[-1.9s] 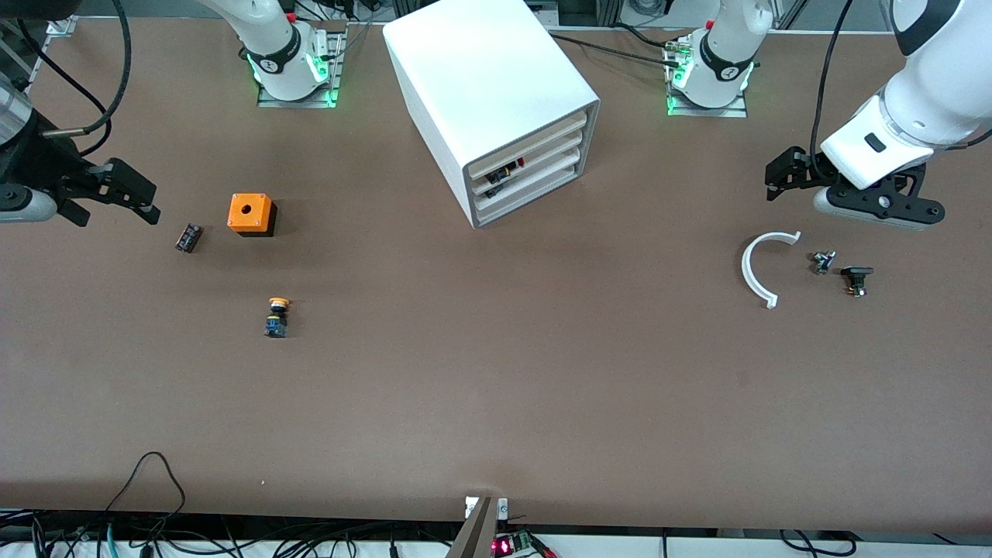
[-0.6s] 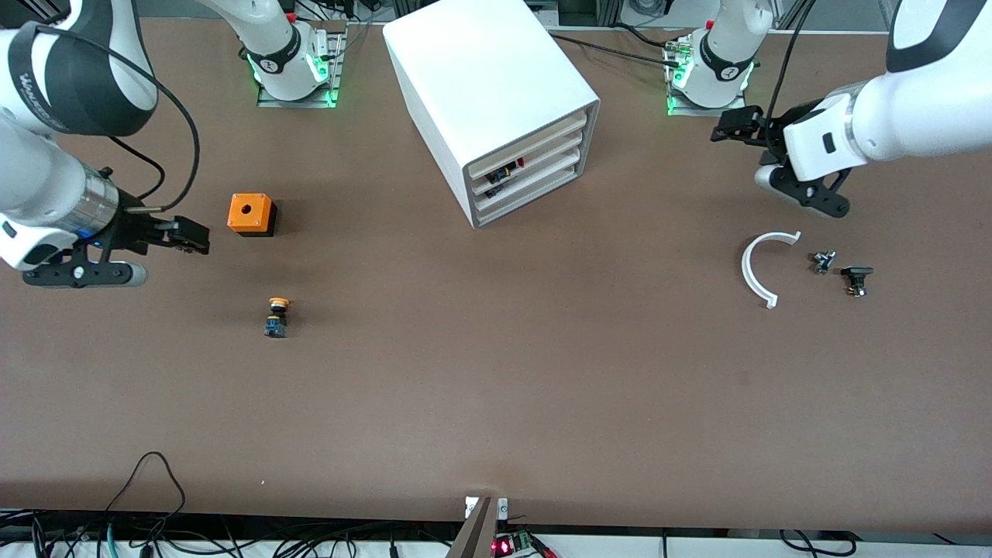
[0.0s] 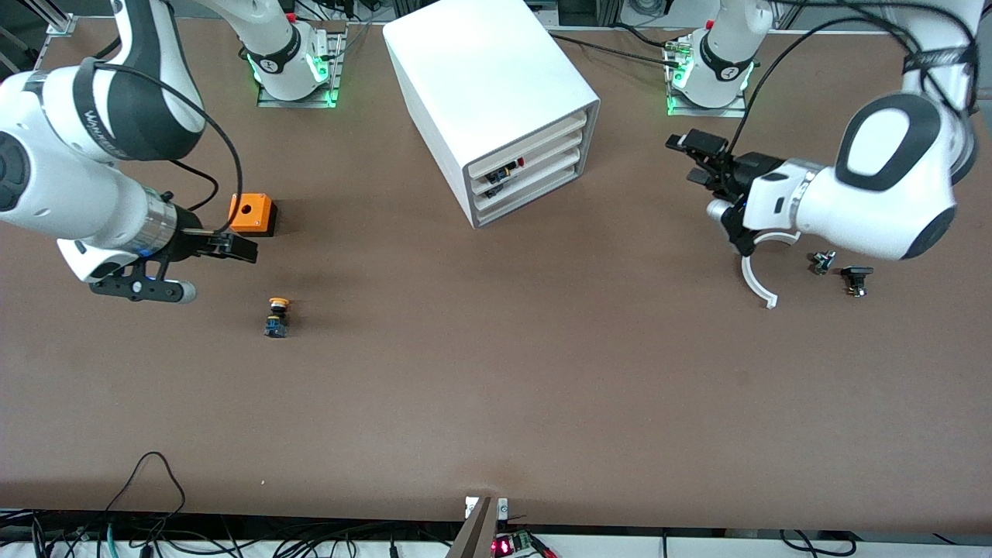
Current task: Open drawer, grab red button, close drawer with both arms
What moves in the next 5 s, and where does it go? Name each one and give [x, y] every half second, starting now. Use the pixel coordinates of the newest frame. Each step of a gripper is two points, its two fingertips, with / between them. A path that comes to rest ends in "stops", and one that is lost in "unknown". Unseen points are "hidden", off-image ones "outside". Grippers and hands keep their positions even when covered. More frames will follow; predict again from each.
white drawer: [502, 132] [502, 132] [502, 132] [502, 132] [502, 132] [502, 132] [519, 152] [536, 173] [540, 178] stops
red push button: [504, 171] [504, 171] [504, 171] [504, 171] [504, 171] [504, 171] [522, 192] [540, 214] [543, 221] stops
robot's left gripper: [668, 141]/[687, 172] [636, 150]/[641, 177] [589, 138]/[591, 164] [568, 149]/[571, 175] [547, 144]/[549, 165] [542, 152]/[543, 157] [554, 166]/[554, 171] [584, 211]/[584, 216] [604, 201]/[607, 226] [688, 181]/[706, 217] [757, 185]/[803, 216]
robot's right gripper: [202, 252]/[253, 258] [255, 248]/[304, 261] [295, 249]/[342, 268] [324, 252]/[370, 274] [349, 253]/[393, 279] [372, 250]/[412, 282] [403, 251]/[438, 288] [448, 246]/[477, 286] [496, 240]/[519, 280] [519, 225]/[544, 261] [518, 223]/[544, 255]

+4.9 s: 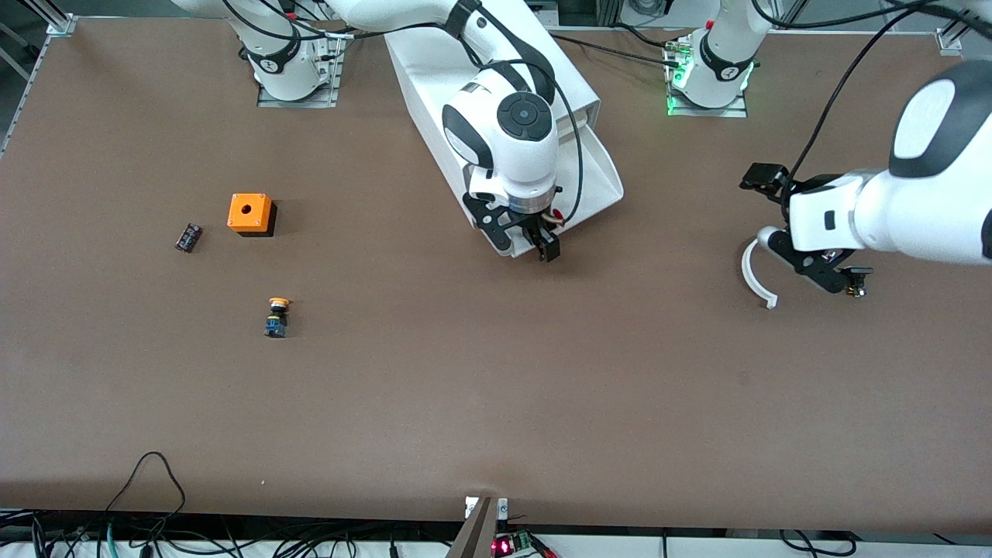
white drawer: [541, 180] [541, 180] [541, 180] [541, 180] [541, 180] [541, 180] [541, 180] [541, 180] [532, 169] [512, 144] [502, 132]
red push button: [544, 223] [545, 225] [539, 229] [492, 244] [446, 260] [401, 276] [359, 294] [318, 312] [315, 320] stops
robot's left gripper: [746, 183]/[787, 214] [766, 231]/[824, 261] [754, 240]/[813, 265] [740, 242]/[801, 255] [729, 250]/[789, 250] [648, 281]/[699, 272] [584, 276]/[627, 262] [552, 251]/[593, 236] [545, 238]/[586, 225] [521, 203]/[561, 189] [514, 188]/[554, 174]
robot's right gripper: [517, 224]/[543, 257] [525, 228]/[543, 250] [528, 231]/[539, 245] [529, 225]/[542, 238] [464, 249]/[481, 261] [367, 293]/[387, 299] [325, 312]/[345, 313] [303, 329]/[321, 330] [300, 336]/[318, 337] [299, 334]/[319, 336] [279, 334]/[319, 342]

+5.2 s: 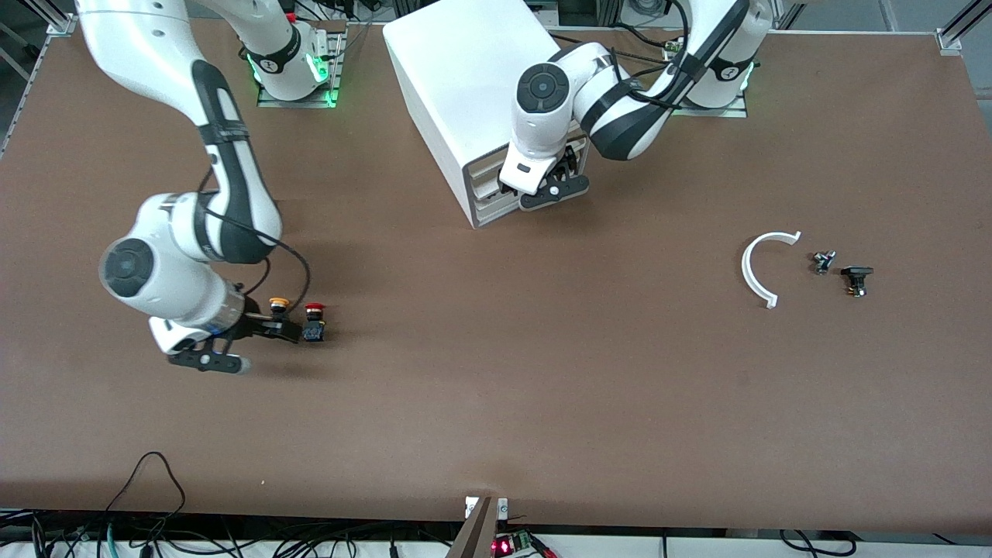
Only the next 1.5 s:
robot's left gripper: [515, 190]/[555, 176] [578, 220]/[627, 216] [690, 247]/[745, 263] [788, 210]/[850, 226]
robot's right gripper: [252, 333]/[294, 339] [181, 310]/[229, 309] [137, 265]/[191, 259] [104, 221]/[165, 215]

